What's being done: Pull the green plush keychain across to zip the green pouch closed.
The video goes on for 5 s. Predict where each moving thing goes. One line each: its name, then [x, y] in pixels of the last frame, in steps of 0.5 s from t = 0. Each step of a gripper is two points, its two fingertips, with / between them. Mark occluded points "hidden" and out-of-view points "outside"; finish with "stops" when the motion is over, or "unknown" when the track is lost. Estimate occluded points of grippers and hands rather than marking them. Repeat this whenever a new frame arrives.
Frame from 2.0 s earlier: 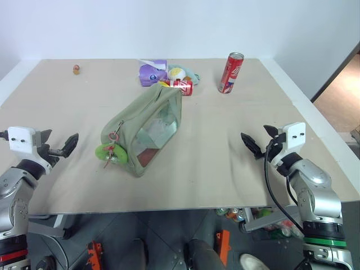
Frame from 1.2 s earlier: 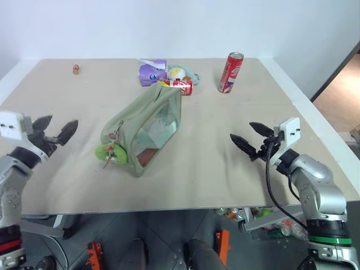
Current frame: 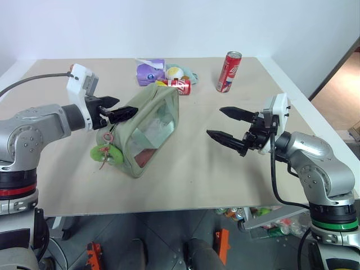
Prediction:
green pouch with clear window: [139, 129] [139, 128] [149, 127] [169, 124] [189, 121] [193, 124] [192, 121] [193, 121] [192, 121] stops
green plush keychain: [107, 154] [107, 152] [112, 149] [123, 141] [134, 132] [134, 125] [142, 115] [144, 116] [143, 115] [143, 114] [145, 109]
left gripper: [120, 100]/[138, 109] [130, 103]/[132, 105] [138, 102]/[139, 104] [158, 99]/[160, 101] [179, 96]/[181, 97] [183, 101]/[185, 103] [179, 62]/[185, 91] [143, 74]/[158, 99] [143, 110]/[153, 137] [133, 122]/[143, 147] [109, 113]/[123, 132]
right gripper: [219, 109]/[206, 131] [217, 109]/[205, 132] [220, 107]/[207, 130] [225, 105]/[210, 128] [231, 102]/[213, 125] [235, 106]/[217, 127] [233, 106]/[217, 128] [238, 93]/[222, 114] [236, 97]/[221, 116] [233, 106]/[223, 118] [232, 113]/[226, 121]

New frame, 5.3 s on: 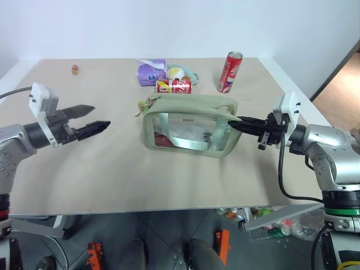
green plush keychain: [146, 107] [145, 106] [147, 105] [146, 105] [143, 104] [166, 83] [180, 99] [186, 93] stops
left gripper: [95, 107]/[111, 122] [121, 98]/[134, 113] [139, 97]/[149, 110] [142, 97]/[145, 102] [138, 94]/[139, 97] [166, 69]/[167, 73] [186, 94]/[186, 98] [179, 73]/[182, 98] [150, 95]/[160, 112] [139, 107]/[152, 119] [146, 112]/[151, 118]

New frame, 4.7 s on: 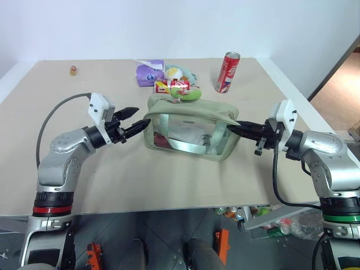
green pouch with clear window: [191, 127] [192, 127] [194, 128] [194, 129] [196, 129] [197, 129] [199, 125] [201, 117] [208, 124] [209, 127] [207, 126]
green plush keychain: [186, 93] [186, 93] [186, 93] [186, 95] [187, 96] [187, 96] [190, 91] [194, 81] [203, 89] [199, 94] [206, 88]
left gripper: [139, 109]/[151, 120] [150, 115]/[151, 117] [150, 117]/[152, 119] [151, 121]/[152, 122] [151, 122]/[153, 124] [152, 122]/[154, 124] [154, 118]/[156, 120] [155, 112]/[157, 114] [161, 114]/[163, 115] [165, 114]/[166, 115] [162, 112]/[164, 114]
right gripper: [229, 122]/[227, 127] [230, 122]/[227, 127] [239, 112]/[230, 127] [236, 76]/[224, 101] [210, 79]/[202, 107] [196, 81]/[191, 109] [195, 81]/[191, 100] [198, 80]/[196, 86] [206, 89]/[204, 94] [199, 88]/[195, 105] [207, 85]/[203, 97]

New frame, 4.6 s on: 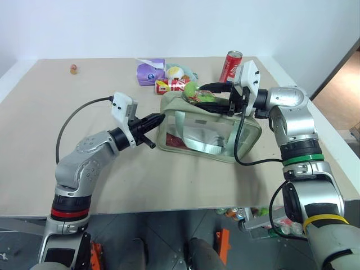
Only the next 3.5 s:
green pouch with clear window: [208, 127] [206, 125] [205, 124] [199, 119] [191, 114] [185, 117] [183, 117] [181, 118]
green plush keychain: [198, 94] [208, 87] [218, 79] [244, 82] [265, 96] [237, 132] [227, 141] [227, 139]
left gripper: [164, 114]/[165, 116] [162, 111]/[163, 113] [160, 109]/[161, 111] [153, 105]/[155, 108] [145, 103]/[148, 105] [140, 105]/[142, 107] [138, 106]/[140, 108] [125, 105]/[139, 110]
right gripper: [198, 88]/[194, 104] [209, 84]/[206, 95] [219, 81]/[217, 87] [244, 83]/[242, 87] [262, 96]/[260, 99] [234, 130]/[232, 132] [225, 134]/[221, 139] [242, 121]/[227, 131]

